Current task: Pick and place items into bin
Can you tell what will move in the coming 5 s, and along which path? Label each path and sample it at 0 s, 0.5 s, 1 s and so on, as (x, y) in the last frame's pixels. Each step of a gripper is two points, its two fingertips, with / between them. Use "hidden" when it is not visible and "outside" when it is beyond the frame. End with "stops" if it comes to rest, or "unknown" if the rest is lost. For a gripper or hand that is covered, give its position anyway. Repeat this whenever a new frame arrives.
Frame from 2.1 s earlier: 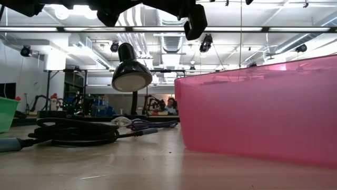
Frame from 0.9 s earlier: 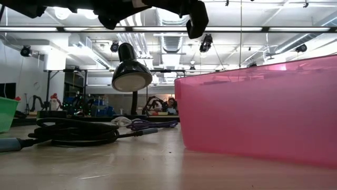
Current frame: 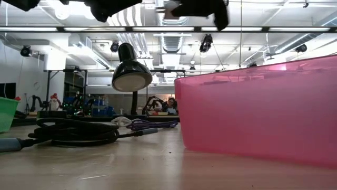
beige tape roll: (173, 9) (195, 28) (204, 61) hidden hidden hidden hidden hidden hidden hidden hidden
robot's left gripper: outside (138, 0)/outside outside (138, 0)/outside (138, 4)/outside (138, 6)/outside (138, 6)/outside (138, 9)/outside (139, 12)/(137, 1) (116, 42)/(107, 13) (76, 65)/(87, 45)
robot's right gripper: (173, 12)/(171, 5) (197, 31)/(195, 27) (203, 62)/(202, 59) (212, 79)/(211, 78) (215, 88)/(215, 88) (214, 87)/(216, 89) (210, 103)/(212, 105) (207, 104)/(210, 105) (204, 78)/(208, 81) (206, 53)/(206, 57) (205, 63)/(205, 65)

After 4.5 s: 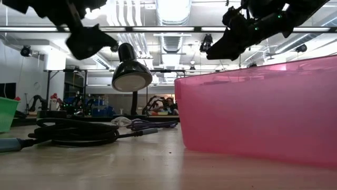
black tape roll: (52, 118) (52, 118) (52, 118) (52, 118) (52, 118) (52, 118) (49, 118) (50, 111) (91, 62) (124, 20) (136, 6)
robot's left gripper: (114, 41)/(105, 9) (76, 66)/(88, 46) (63, 88)/(73, 82) (48, 105)/(55, 106) (47, 115)/(52, 117) (44, 122)/(43, 125) (42, 124)/(37, 125) (46, 122)/(37, 123) (79, 77)/(72, 73) (124, 24)/(119, 17) (143, 3)/outside
robot's right gripper: (206, 53)/(206, 58) (205, 63)/(204, 66) (204, 66)/(204, 68) (204, 66)/(204, 68) (205, 66)/(204, 68) (205, 67)/(204, 69) (205, 67)/(204, 69) (204, 66)/(204, 67) (204, 65)/(204, 67) (204, 37)/(200, 33) (203, 29)/(202, 14)

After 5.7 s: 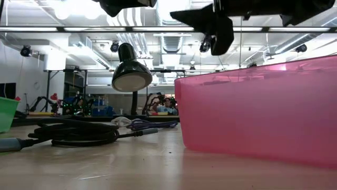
black tape roll: (145, 0) hidden hidden hidden hidden (182, 26) (204, 66) hidden hidden hidden hidden
robot's left gripper: (146, 2)/outside outside outside outside (157, 0)/outside (154, 3)/outside (151, 10)/(151, 0) (150, 12)/(151, 3) (149, 14)/(150, 6) stops
robot's right gripper: (170, 13)/outside outside outside outside outside (182, 32)/(183, 23) (200, 73)/(200, 66) (205, 77)/(206, 76) (213, 98)/(214, 98) (210, 100)/(212, 100) (201, 89)/(203, 89)

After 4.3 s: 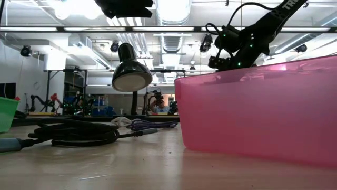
coiled black cable: (77, 132) (77, 132) (77, 132) (77, 132) (77, 132) (77, 132) (77, 132) (77, 132) (77, 132) (77, 132) (65, 133)
robot's left gripper: (149, 14)/(150, 6) (149, 14)/(150, 6) (146, 21)/(148, 11) (147, 20)/(148, 4) (142, 16)/outside (82, 91)/(87, 72) (86, 113)/(80, 111) (94, 124)/(87, 129) (92, 130)/(85, 138) (93, 131)/(84, 138) (84, 136)/(83, 137)
robot's right gripper: (211, 100)/(212, 100) (208, 97)/(210, 97) (194, 63)/(193, 65) (225, 28)/(220, 31) (229, 30)/(225, 33) (229, 32)/(225, 34) (229, 34)/(225, 35) stops

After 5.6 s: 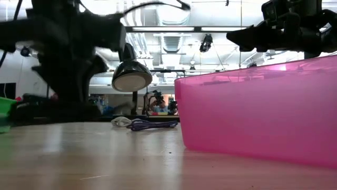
coiled black cable: (56, 111) (103, 71) (148, 35) (169, 15) (171, 16) (171, 19) (171, 23) (170, 22) (169, 22) (171, 24) (175, 25)
robot's left gripper: (81, 115)/(80, 115) (115, 74)/(115, 74) (147, 34)/(147, 34) (165, 9)/(165, 9) (165, 12)/(166, 12) (165, 16)/(165, 16) (165, 18)/(166, 19) (165, 20)/(166, 21) (166, 21)/(166, 21) (166, 21)/(169, 22) (166, 16)/(171, 19)
robot's right gripper: (228, 35)/(225, 36) (228, 36)/(225, 37) (228, 36)/(225, 37) (236, 26)/(230, 28) (225, 17)/(209, 22) (187, 19)/(177, 26) (186, 8)/(175, 16) (184, 4)/(175, 11) (178, 6)/(175, 8) (177, 10)/(177, 10) (179, 16)/(179, 16)

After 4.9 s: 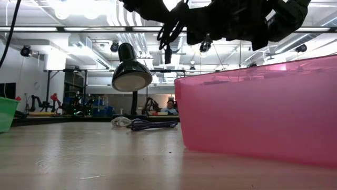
coiled black cable: (173, 25) (186, 23) (200, 21) (219, 27) (241, 49) (264, 72) (278, 86) (274, 96) (266, 98) (263, 133) (263, 134)
robot's left gripper: (165, 19)/(170, 22) outside outside outside outside outside outside (143, 2)/(142, 1) (142, 5)/(140, 5) stops
robot's right gripper: (178, 14)/(178, 14) (188, 15)/(188, 15) (204, 10)/(204, 10) (222, 17)/(222, 17) (243, 43)/(243, 43) (265, 65)/(265, 65) (288, 77)/(288, 77) (283, 86)/(283, 86) (279, 79)/(278, 81) (282, 75)/(279, 79) outside

